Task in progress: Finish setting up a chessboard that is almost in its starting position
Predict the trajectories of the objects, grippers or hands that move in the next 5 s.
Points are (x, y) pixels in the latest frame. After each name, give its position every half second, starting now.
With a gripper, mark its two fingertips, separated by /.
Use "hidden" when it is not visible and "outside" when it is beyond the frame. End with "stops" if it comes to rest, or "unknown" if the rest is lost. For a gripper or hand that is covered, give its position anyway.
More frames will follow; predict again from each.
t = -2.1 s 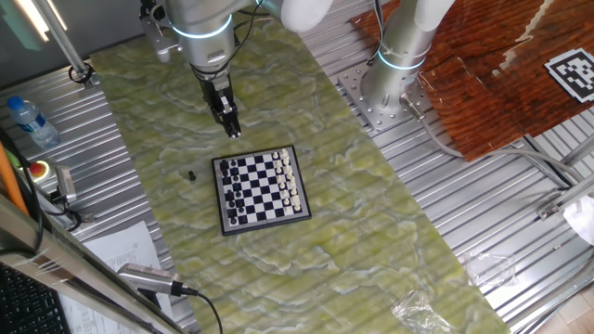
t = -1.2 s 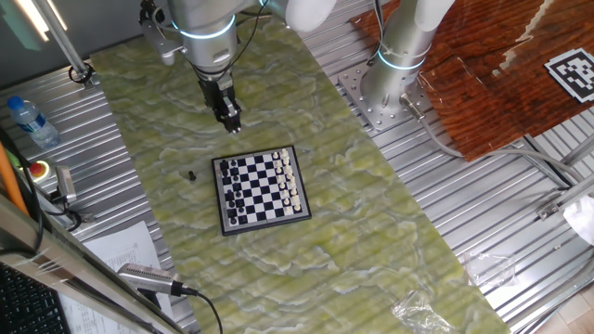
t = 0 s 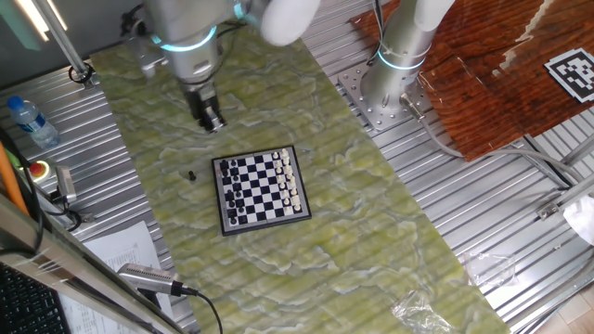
robot gripper: (210, 133)/(222, 127) (194, 148)/(206, 142) (190, 151)/(203, 144) (182, 156)/(194, 149) (179, 161)/(191, 154) (178, 166)/(189, 160) (183, 174)/(193, 168) (185, 175)/(195, 168) (186, 177)/(197, 171) stops

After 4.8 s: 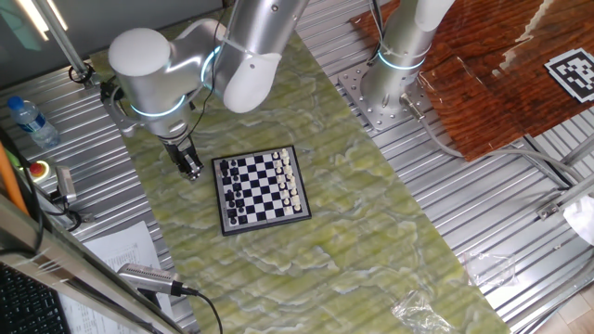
black chess piece: (192, 175) (192, 174) (193, 174) (193, 173) (211, 177) (224, 182) (226, 184) stops
robot gripper: (190, 177)/(198, 173) (191, 176)/(198, 172) (191, 175)/(198, 171) (191, 173)/(199, 170) (209, 178)/(216, 174) (221, 183)/(228, 179) (223, 184)/(230, 180) stops

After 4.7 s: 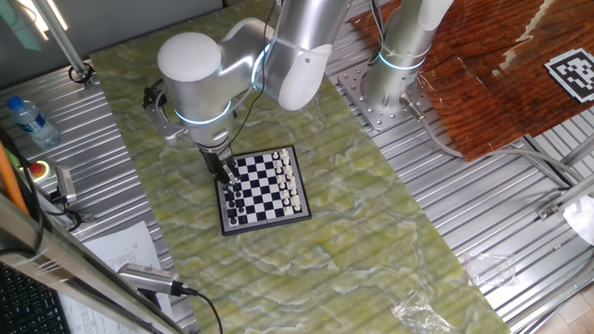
robot gripper: (225, 187)/(232, 184) (225, 188)/(232, 184) (225, 189)/(233, 185) (226, 189)/(233, 186) (226, 189)/(233, 186) (225, 189)/(233, 185) (225, 190)/(235, 185) (225, 190)/(235, 185) (221, 184)/(231, 179) (208, 158)/(218, 152) (193, 131)/(204, 124)

